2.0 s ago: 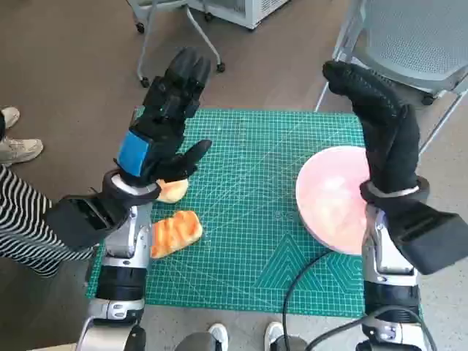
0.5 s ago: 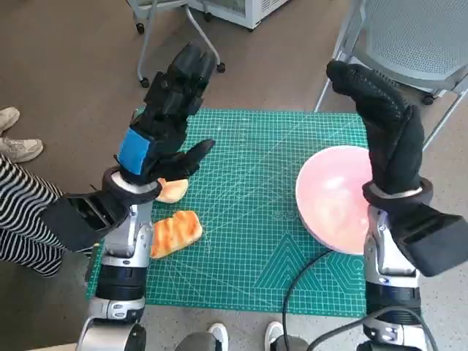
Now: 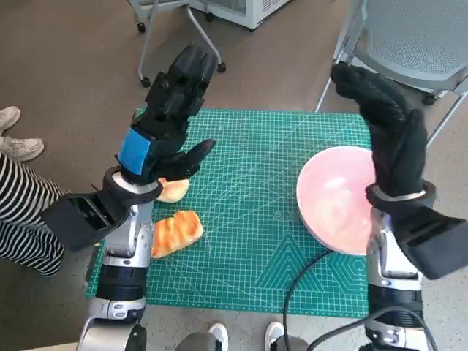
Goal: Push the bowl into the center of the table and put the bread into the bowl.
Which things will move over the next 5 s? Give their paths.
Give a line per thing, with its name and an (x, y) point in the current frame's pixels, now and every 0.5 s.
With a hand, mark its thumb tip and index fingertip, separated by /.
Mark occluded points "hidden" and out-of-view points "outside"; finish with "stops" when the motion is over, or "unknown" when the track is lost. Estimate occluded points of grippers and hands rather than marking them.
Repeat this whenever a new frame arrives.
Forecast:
pink bowl: (355, 201) (355, 201) (355, 201) (355, 201) (355, 201) (355, 201) (343, 196) (327, 190) (309, 188) (296, 189) (284, 188)
left robot hand: (214, 142)/(213, 56) (215, 143)/(214, 57) (217, 144)/(217, 58) (216, 144)/(216, 58) (213, 144)/(213, 58) (209, 143)/(208, 59) (207, 143)/(206, 59) (205, 143)/(204, 58) (205, 144)/(203, 59) stops
right robot hand: (418, 111)/(334, 71) (460, 119)/(420, 76) (467, 150)/(467, 122) (467, 172)/(466, 157) (465, 171)/(449, 159) (456, 168)/(414, 159) (437, 161)/(390, 153) (415, 152)/(368, 147) (392, 145)/(346, 140) (377, 141)/(330, 136) (369, 133)/(321, 130)

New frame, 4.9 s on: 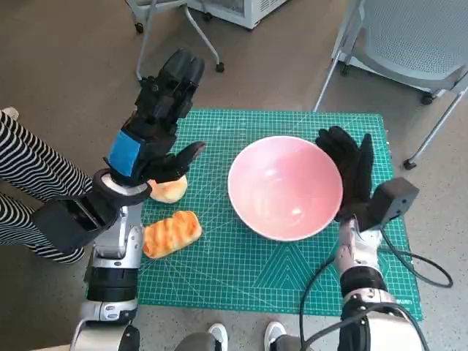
left robot hand: (203, 144)/(200, 61) (205, 144)/(201, 60) (209, 143)/(206, 57) (215, 142)/(214, 53) (226, 140)/(226, 48) (231, 141)/(234, 43) (204, 149)/(212, 49) (158, 169)/(170, 81) (143, 197)/(159, 120) (150, 226)/(170, 158) (156, 255)/(181, 195)
right robot hand: (368, 135)/(320, 132) (375, 125)/(324, 122) (386, 119)/(326, 106) (399, 115)/(327, 86) (406, 112)/(320, 71) (397, 107)/(308, 69) (398, 107)/(309, 71) (405, 108)/(317, 73) (408, 107)/(320, 73) (410, 106)/(322, 72) (412, 104)/(323, 71)

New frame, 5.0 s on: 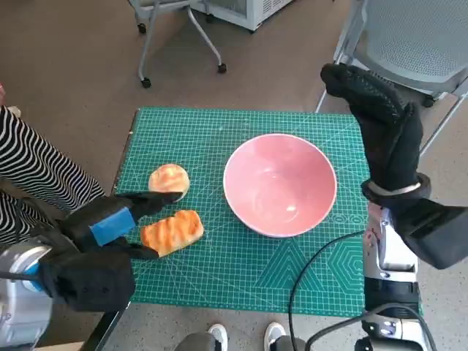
long ridged bread: (172, 234) (172, 234) (172, 234) (174, 231) (173, 230) (172, 234) (174, 237) (176, 238) (208, 190) (261, 142) (299, 136)
left robot hand: (156, 255)/(181, 195) (161, 264)/(184, 209) (170, 268)/(189, 215) (173, 256)/(191, 210) (174, 250)/(192, 210) (172, 255)/(191, 217) (171, 259)/(193, 223) (172, 261)/(195, 226) (203, 220)/(226, 183) (253, 177)/(283, 139) (289, 167)/(322, 133)
right robot hand: (412, 104)/(323, 71) (413, 105)/(325, 71) (417, 103)/(327, 69) (419, 106)/(327, 71) (421, 109)/(327, 72) (420, 110)/(324, 74) (424, 111)/(325, 73) (428, 111)/(327, 73) (432, 113)/(332, 73) (437, 116)/(336, 74) (447, 122)/(346, 76)

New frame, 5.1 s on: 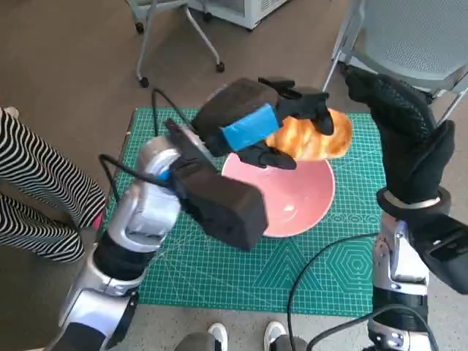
long ridged bread: (306, 135) (299, 151) (274, 171) (277, 177) (279, 179) (276, 181) (279, 184) (279, 186) (276, 185) stops
left robot hand: (295, 165)/(329, 132) (288, 175)/(320, 146) (270, 189)/(311, 137) (241, 178)/(285, 108) (206, 169)/(247, 93) (171, 165)/(204, 90) (158, 173)/(188, 103) (162, 188)/(192, 126) (165, 200)/(193, 149) (168, 205)/(191, 160) (169, 203)/(190, 161)
right robot hand: (449, 123)/(348, 76) (460, 125)/(358, 78) (460, 124)/(358, 78) (458, 123)/(357, 78) (456, 121)/(355, 78) (454, 120)/(352, 76) (452, 119)/(350, 77) (453, 118)/(351, 77) (455, 116)/(353, 76) (457, 115)/(354, 75) (461, 115)/(355, 74)

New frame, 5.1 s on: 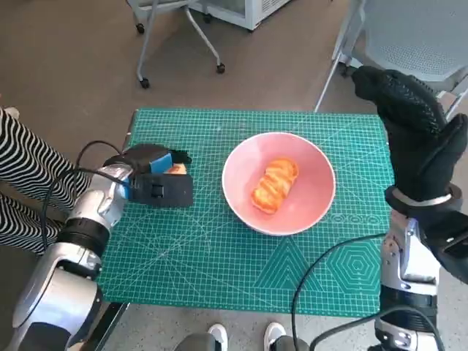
round bread bun: (171, 181) (166, 173) (175, 131) (218, 130) (268, 141) (279, 163) (271, 187) (261, 207) stops
left robot hand: (170, 203)/(190, 161) (167, 193)/(186, 159) (167, 153)/(199, 117) (207, 151)/(244, 117) (258, 161)/(296, 130) (265, 180)/(306, 153) (265, 188)/(308, 153) (265, 181)/(310, 125) (248, 143)/(287, 53) (221, 133)/(245, 12) (217, 140)/(235, 25)
right robot hand: (462, 116)/(355, 74) (463, 114)/(354, 73) (465, 112)/(355, 71) (466, 112)/(357, 70) (466, 112)/(358, 70) (467, 113)/(359, 71) (467, 114)/(360, 72) (467, 114)/(360, 71) (467, 110)/(357, 65) (462, 98)/(348, 51) (457, 88)/(347, 42)

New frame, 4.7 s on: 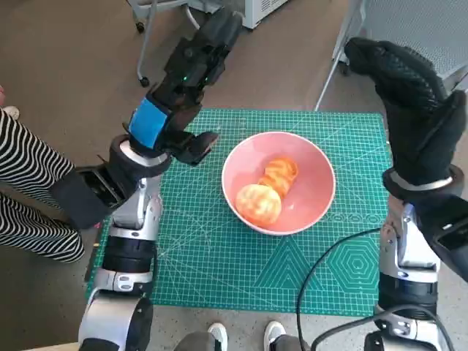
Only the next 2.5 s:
left robot hand: (216, 136)/(238, 18) (218, 143)/(233, 30) (228, 149)/(239, 34) (228, 149)/(240, 34) (227, 150)/(239, 36) (227, 151)/(240, 38)
right robot hand: (460, 93)/(347, 46) (456, 84)/(347, 40) (451, 83)/(346, 38) (450, 82)/(346, 37) (447, 82)/(344, 38) (442, 83)/(343, 39)

